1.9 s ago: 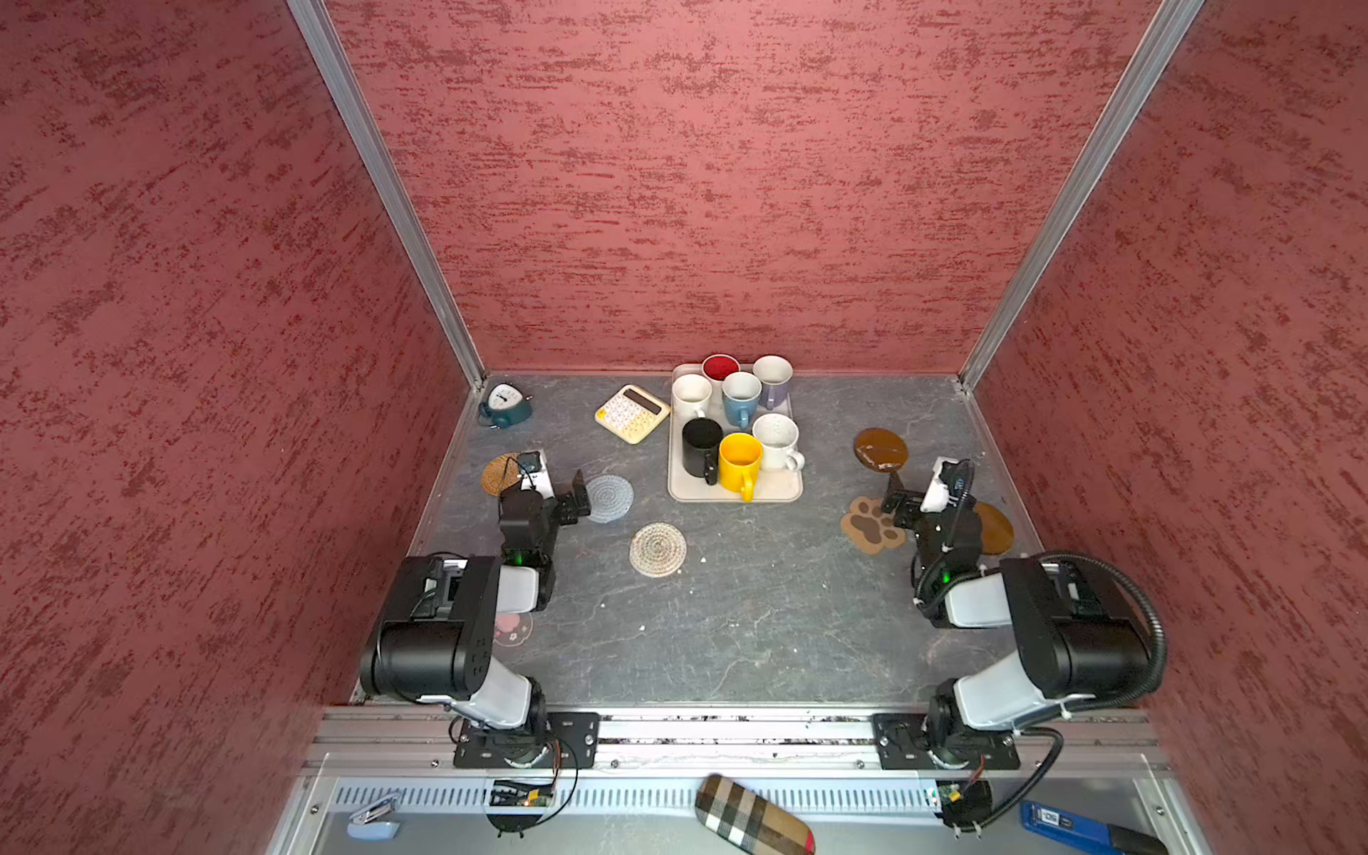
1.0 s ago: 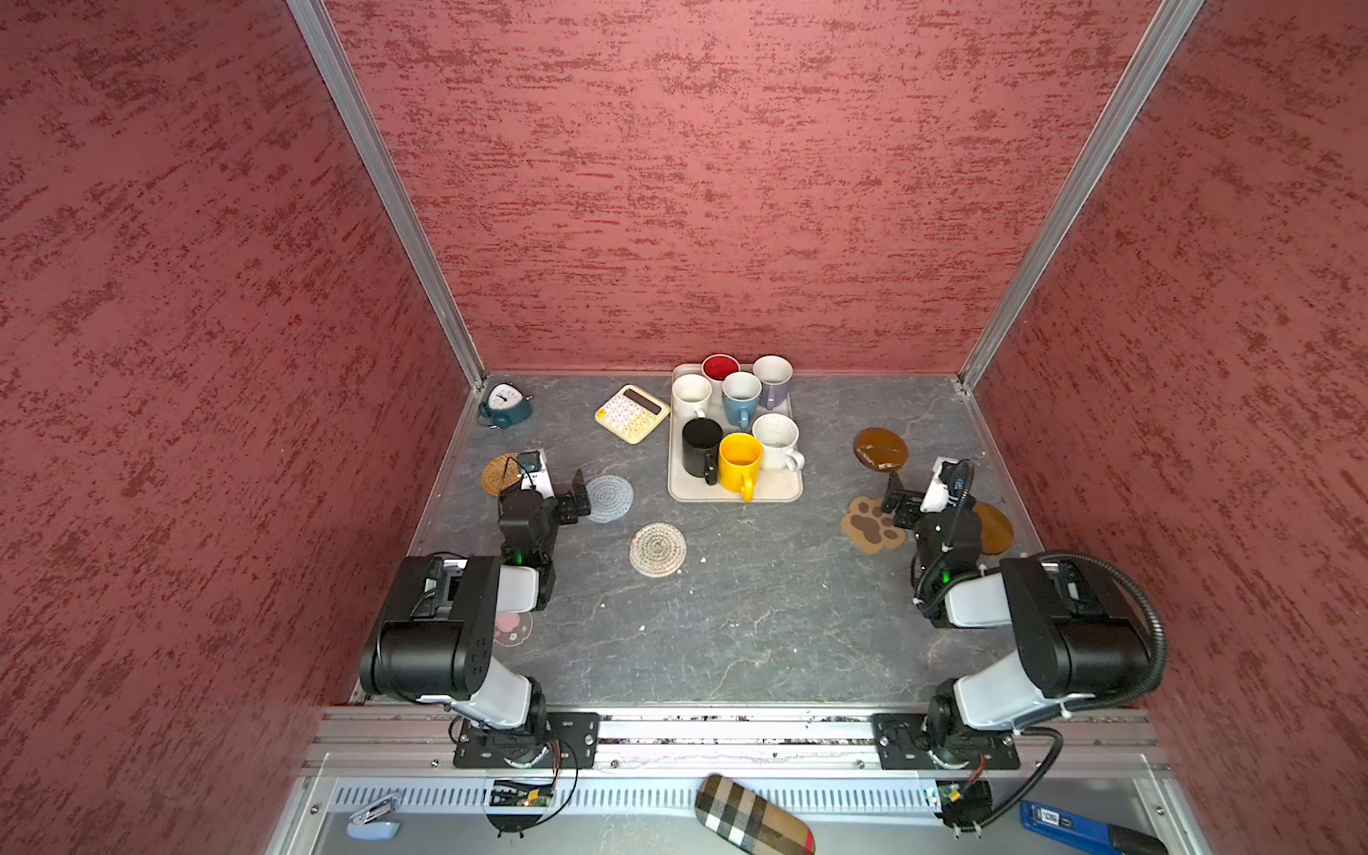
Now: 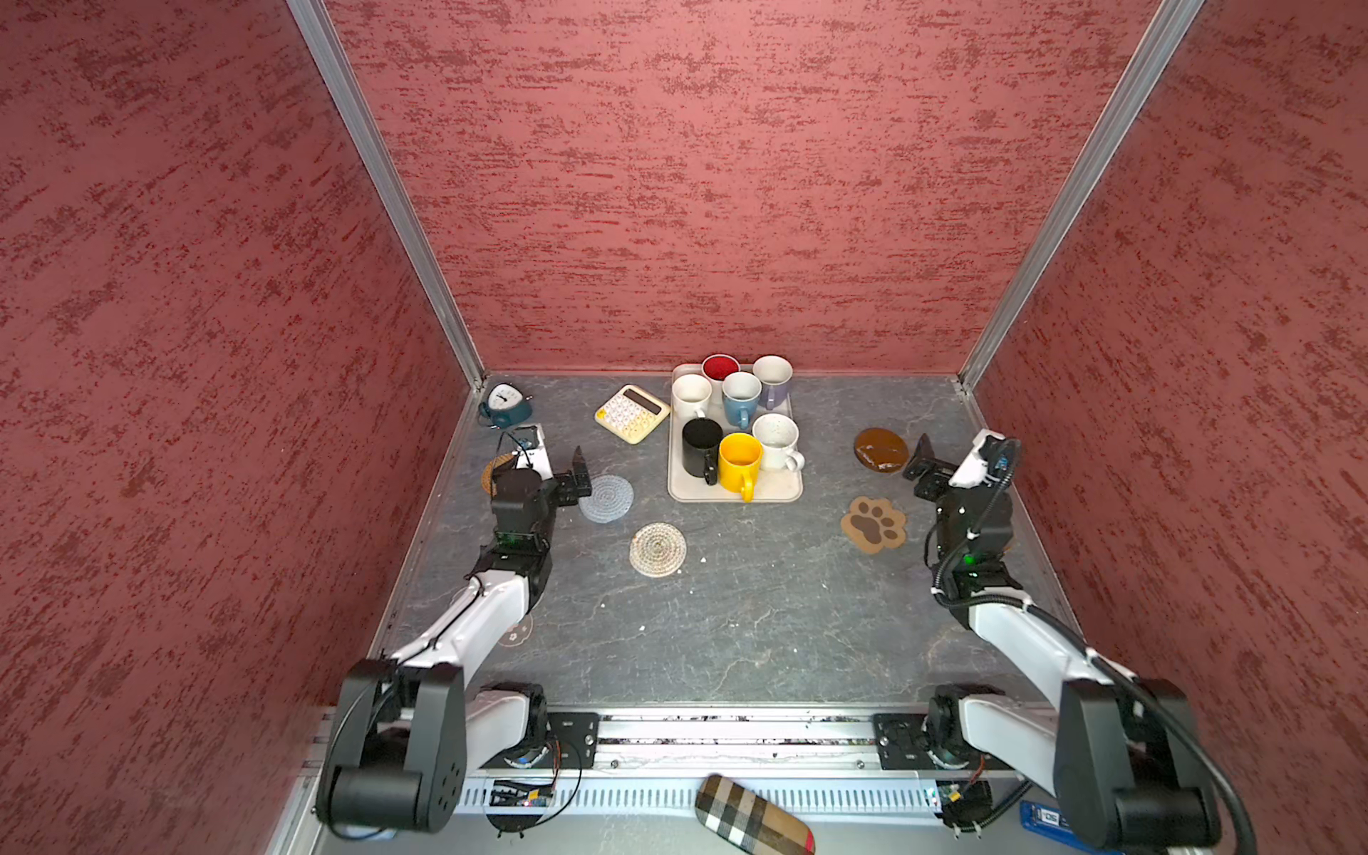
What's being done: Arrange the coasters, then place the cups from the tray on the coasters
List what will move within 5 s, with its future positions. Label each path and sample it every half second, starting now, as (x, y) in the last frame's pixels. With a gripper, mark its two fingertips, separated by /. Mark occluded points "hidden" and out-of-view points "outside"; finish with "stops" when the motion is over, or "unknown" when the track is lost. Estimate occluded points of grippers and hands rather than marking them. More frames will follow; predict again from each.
pink flower coaster: (500, 611) (500, 611) (500, 611) (500, 611) (500, 611) (500, 610) (501, 600) (505, 577) stops
robot's left gripper: (523, 455)/(578, 449) (507, 466)/(566, 449) (506, 531)/(562, 505) (499, 579)/(536, 549) (511, 586)/(521, 575) (513, 586)/(523, 576) (514, 583)/(523, 574) (514, 552)/(522, 543) (511, 558)/(519, 550) (500, 574)/(514, 558) (481, 500)/(521, 470)
robot's right gripper: (925, 436)/(980, 454) (885, 441)/(931, 452) (841, 484)/(885, 486) (804, 489)/(842, 492) (803, 489)/(839, 492) (803, 487)/(839, 490) (801, 487)/(838, 490) (799, 489)/(837, 492) (797, 491)/(834, 494) (793, 491)/(829, 493) (768, 489)/(807, 485)

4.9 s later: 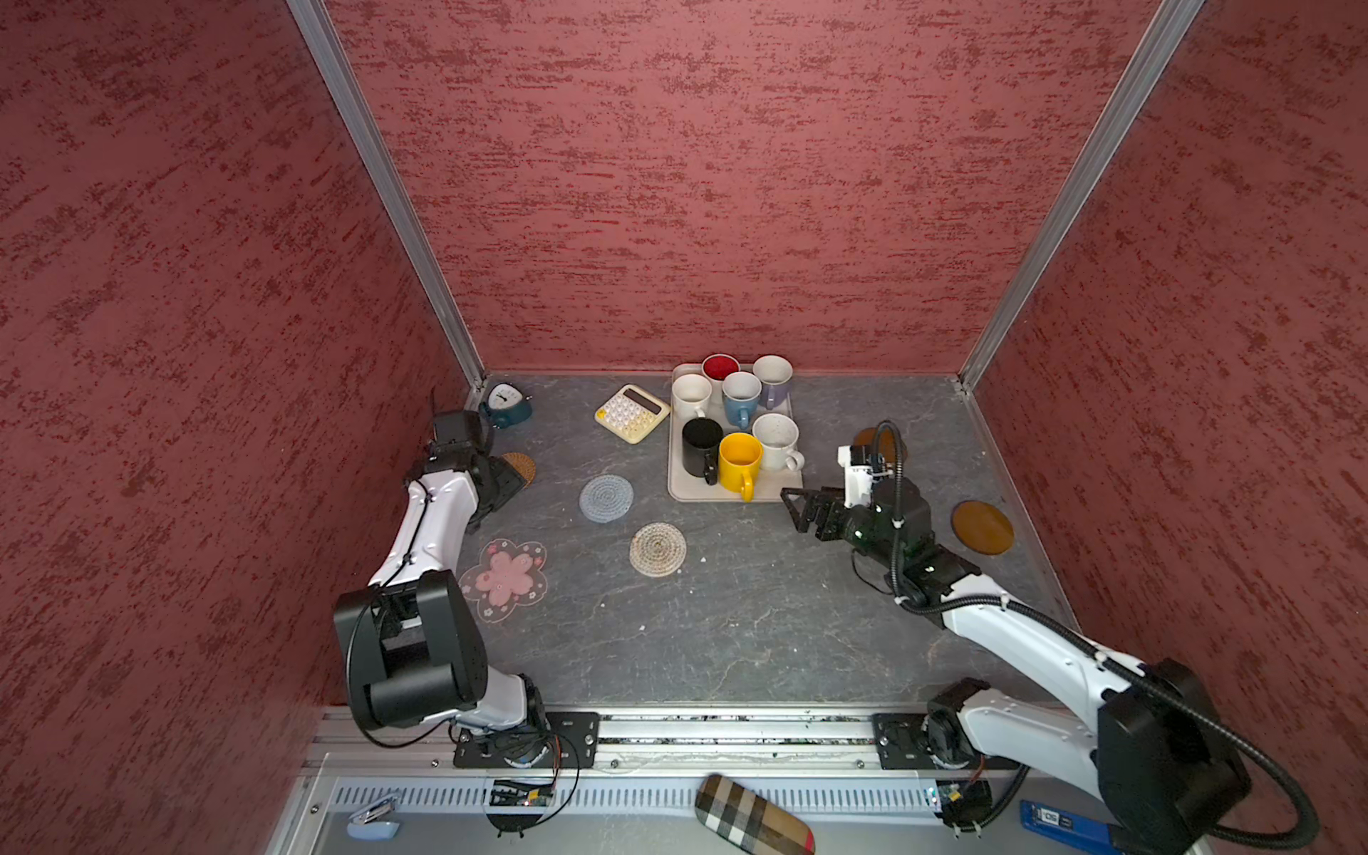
tan woven coaster: (507, 475) (507, 475) (507, 475) (507, 475) (510, 478) (517, 485) (538, 498) (569, 514) (585, 523) stops
blue-gray round coaster: (607, 498) (607, 498) (607, 498) (607, 498) (607, 498) (607, 498) (607, 498) (624, 495) (635, 494) stops
robot's left gripper: (478, 514)/(512, 484) (495, 470)/(534, 447) (502, 453)/(522, 441) (505, 464)/(523, 453) (508, 468)/(525, 458) (520, 477)/(537, 467) (538, 490)/(555, 480) (567, 506)/(584, 496) (598, 525)/(617, 516) (582, 519)/(609, 505) (567, 519)/(596, 505)
robot's right gripper: (779, 493)/(817, 492) (718, 480)/(760, 468) (699, 488)/(741, 472) (673, 478)/(714, 460) (661, 478)/(701, 459) (673, 491)/(712, 473) (692, 511)/(731, 494) (708, 524)/(747, 508) stops

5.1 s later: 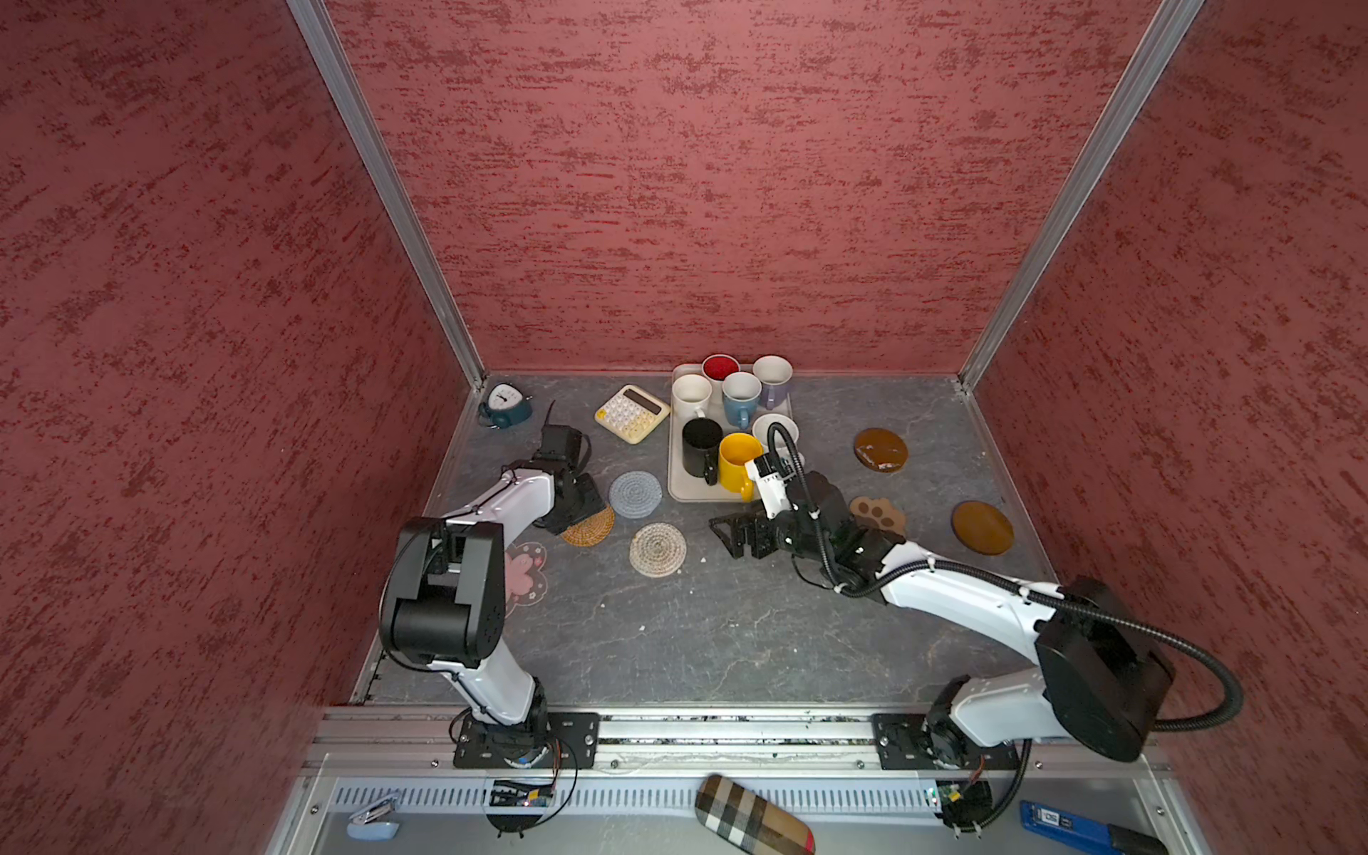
tan woven coaster: (586, 524) (586, 524) (588, 529) (586, 558) (576, 583) stops
cream woven coaster: (658, 549) (658, 549) (658, 549) (658, 549) (658, 549) (658, 549) (658, 549) (658, 549) (658, 549) (663, 551) (689, 561)
robot's left gripper: (571, 519)/(597, 505) (581, 516)/(600, 507) (584, 521)/(601, 514) (584, 552)/(600, 545) (571, 578)/(587, 570) (565, 564)/(598, 545) (542, 530)/(596, 505) (530, 527)/(587, 503) (531, 518)/(589, 498) (533, 518)/(590, 498) (545, 515)/(600, 495)
robot's right gripper: (709, 525)/(749, 508) (708, 527)/(747, 510) (708, 527)/(747, 510) (708, 525)/(747, 508) (706, 526)/(744, 508) (709, 526)/(749, 509) (675, 532)/(714, 508) (646, 541)/(680, 520) (650, 550)/(680, 531) (655, 550)/(685, 531) (689, 563)/(719, 542)

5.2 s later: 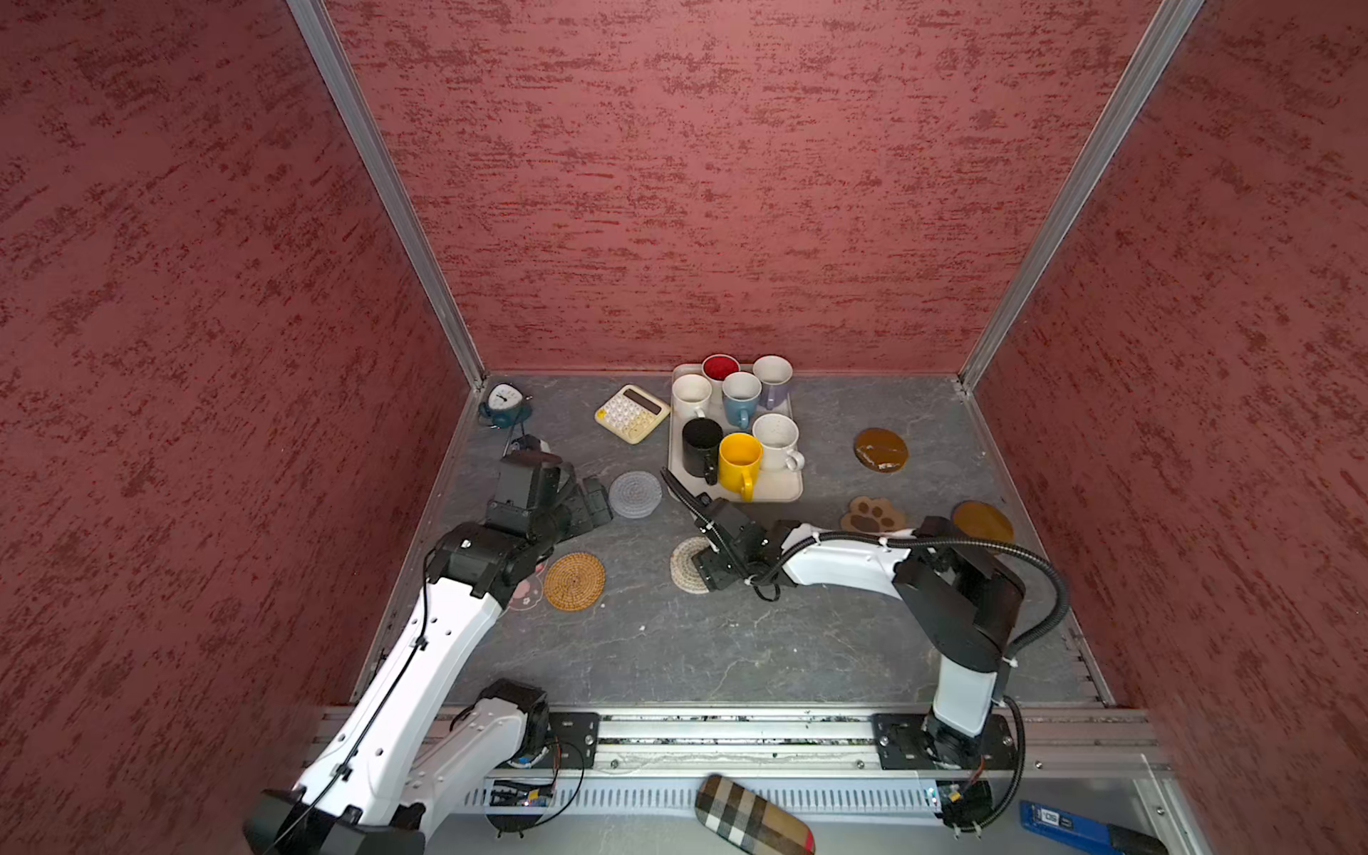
blue-gray round coaster: (635, 494) (635, 494) (635, 494) (635, 494) (635, 494) (635, 494) (635, 494) (635, 501) (639, 522) (648, 541) (652, 571)
robot's left gripper: (550, 512)/(605, 493) (572, 512)/(622, 496) (594, 487)/(640, 475) (608, 479)/(649, 472) (617, 482)/(649, 478) (624, 486)/(650, 483) (630, 494)/(654, 492) (631, 498)/(654, 497) (635, 521)/(657, 520) (645, 540)/(668, 539) (648, 570)/(671, 569)
robot's right gripper: (702, 568)/(732, 547) (716, 573)/(749, 551) (723, 526)/(766, 503) (771, 508)/(816, 492) (778, 502)/(823, 491) (779, 501)/(823, 491) (778, 502)/(822, 492) stops

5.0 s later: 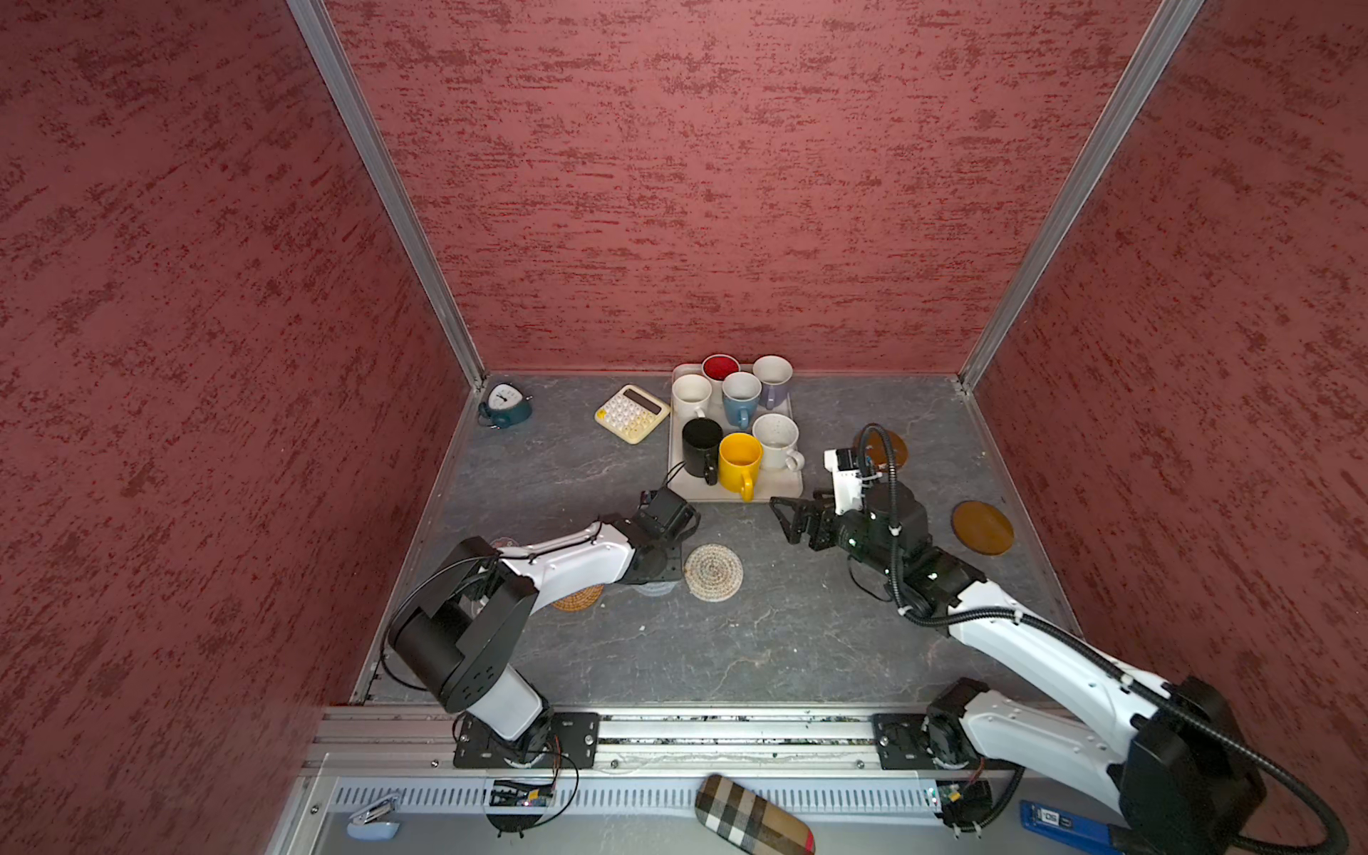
blue-gray round coaster: (652, 571) (642, 585) (638, 587) stops
robot's left gripper: (648, 570)/(671, 569) (633, 587)/(656, 583) (631, 588)/(655, 584) (625, 594)/(650, 589) (619, 598)/(650, 593) (623, 594)/(656, 588) (623, 573)/(661, 567) (601, 537)/(656, 529) (577, 536)/(630, 523) stops
robot's right gripper: (771, 502)/(812, 494) (767, 506)/(808, 498) (765, 507)/(805, 500) (763, 503)/(803, 496) (763, 503)/(803, 496) (763, 503)/(803, 495) (759, 517)/(797, 507) (731, 543)/(766, 526) (704, 573)/(733, 556) (696, 589)/(724, 572) (690, 588)/(717, 572)

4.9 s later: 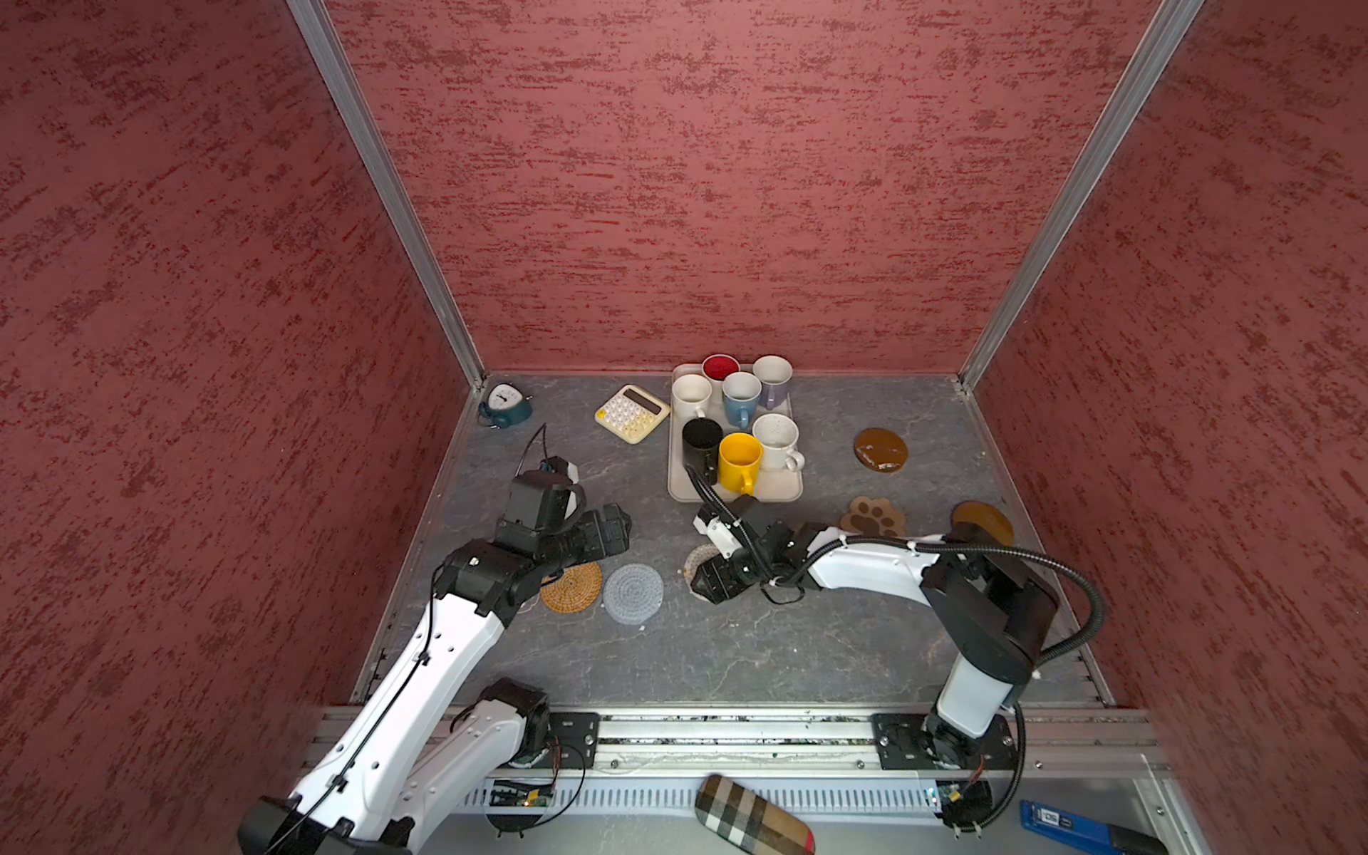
cream woven coaster: (712, 571) (708, 569) (697, 589) stops
robot's left gripper: (577, 535)/(629, 522) (576, 535)/(628, 522) (581, 534)/(631, 518) (583, 532)/(633, 517) (577, 515)/(629, 501) (608, 504)/(660, 495) (657, 469)/(708, 466) (672, 458)/(722, 457) (668, 458)/(718, 455) (670, 459)/(719, 456) (664, 480)/(712, 475)
robot's right gripper: (692, 589)/(718, 573) (688, 588)/(713, 572) (678, 614)/(701, 594) (678, 618)/(702, 597) (676, 608)/(703, 583) (713, 548)/(745, 531) (795, 507)/(831, 508) (845, 489)/(880, 504) (864, 477)/(897, 494) stops

